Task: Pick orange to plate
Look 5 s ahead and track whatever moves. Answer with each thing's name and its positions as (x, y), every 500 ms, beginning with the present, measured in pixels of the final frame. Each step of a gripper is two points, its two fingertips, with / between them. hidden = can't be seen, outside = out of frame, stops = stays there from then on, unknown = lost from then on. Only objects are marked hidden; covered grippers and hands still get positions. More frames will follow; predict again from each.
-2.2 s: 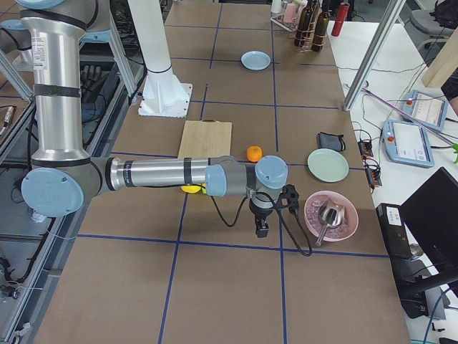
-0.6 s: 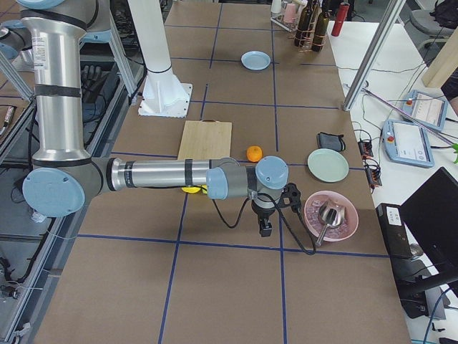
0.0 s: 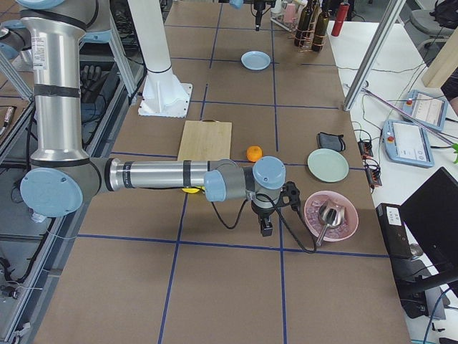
light blue plate: (255, 60) (255, 60) (255, 60) (255, 60) (255, 60) (256, 62) (254, 75) (252, 92) (251, 98) (250, 101) (249, 103)
robot's left gripper: (257, 26)/(256, 30) (258, 40)/(257, 46) (258, 46)/(257, 51) (257, 50)/(256, 54) (256, 52)/(255, 55) (255, 54)/(255, 54) (258, 64)/(258, 64) (250, 86)/(250, 86) (246, 92)/(246, 92) (246, 91)/(247, 92) (249, 85)/(250, 88)
robot's right gripper: (258, 207)/(263, 231) (258, 206)/(264, 230) (258, 206)/(264, 229) (257, 206)/(263, 229) (257, 206)/(263, 229) (257, 205)/(263, 228) (257, 203)/(263, 226) (256, 201)/(262, 224) (256, 201)/(262, 224) (258, 190)/(263, 212) (260, 157)/(261, 176)

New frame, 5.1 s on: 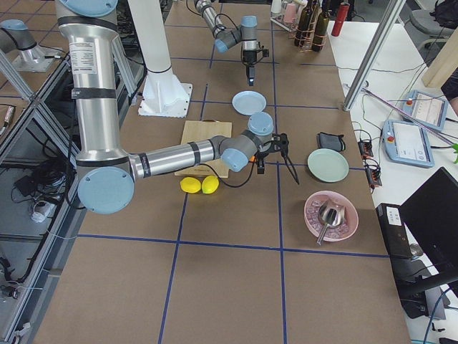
orange: (254, 153) (254, 153) (254, 153) (254, 153) (254, 153) (254, 153) (259, 149) (254, 129) (248, 107) (246, 98) (247, 100)
robot's left gripper: (249, 85)/(250, 87) (248, 86)/(250, 88) (249, 86)/(251, 88) (249, 86)/(251, 88) (249, 86)/(251, 88) (249, 86)/(251, 88) (249, 86)/(251, 88) (250, 81)/(252, 82) (252, 65)/(253, 66) stops
robot's right gripper: (259, 151)/(260, 170) (255, 142)/(255, 159) (250, 144)/(250, 160) (249, 145)/(249, 160) (251, 149)/(252, 164) (252, 150)/(252, 164) (256, 148)/(256, 159) (261, 122)/(261, 134) (246, 100)/(245, 111) (245, 95)/(244, 105) (248, 97)/(247, 107)

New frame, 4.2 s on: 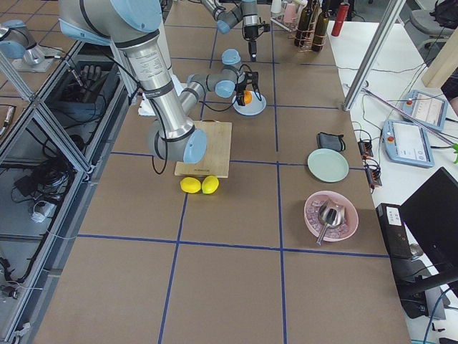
robot's left gripper: (252, 63)/(253, 63) (251, 62)/(253, 63) (251, 62)/(252, 63) (251, 62)/(252, 63) (251, 61)/(253, 61) (254, 52)/(253, 54) (262, 30)/(258, 34) (270, 0)/(265, 6) outside outside outside
robot's right gripper: (244, 95)/(243, 106) (247, 96)/(246, 106) (249, 98)/(247, 108) (247, 98)/(246, 109) (249, 92)/(248, 105) (251, 95)/(250, 110) (260, 132)/(263, 150) (270, 176)/(278, 197) (265, 198)/(275, 220) stops

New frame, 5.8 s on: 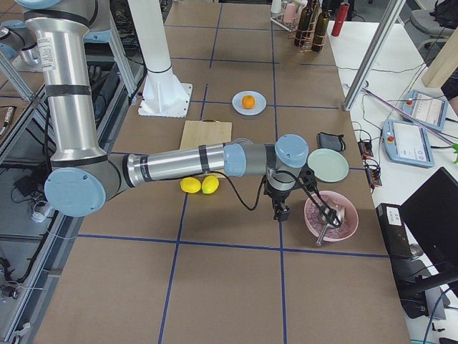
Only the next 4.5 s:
robot's left gripper: outside outside outside outside outside outside/(263, 1) outside/(263, 2) outside/(263, 3) (267, 0)/(264, 6) (268, 1)/(265, 6)
robot's right gripper: (267, 195)/(276, 217) (263, 199)/(272, 221) (262, 201)/(271, 224) (260, 207)/(268, 230) (258, 215)/(265, 238) stops

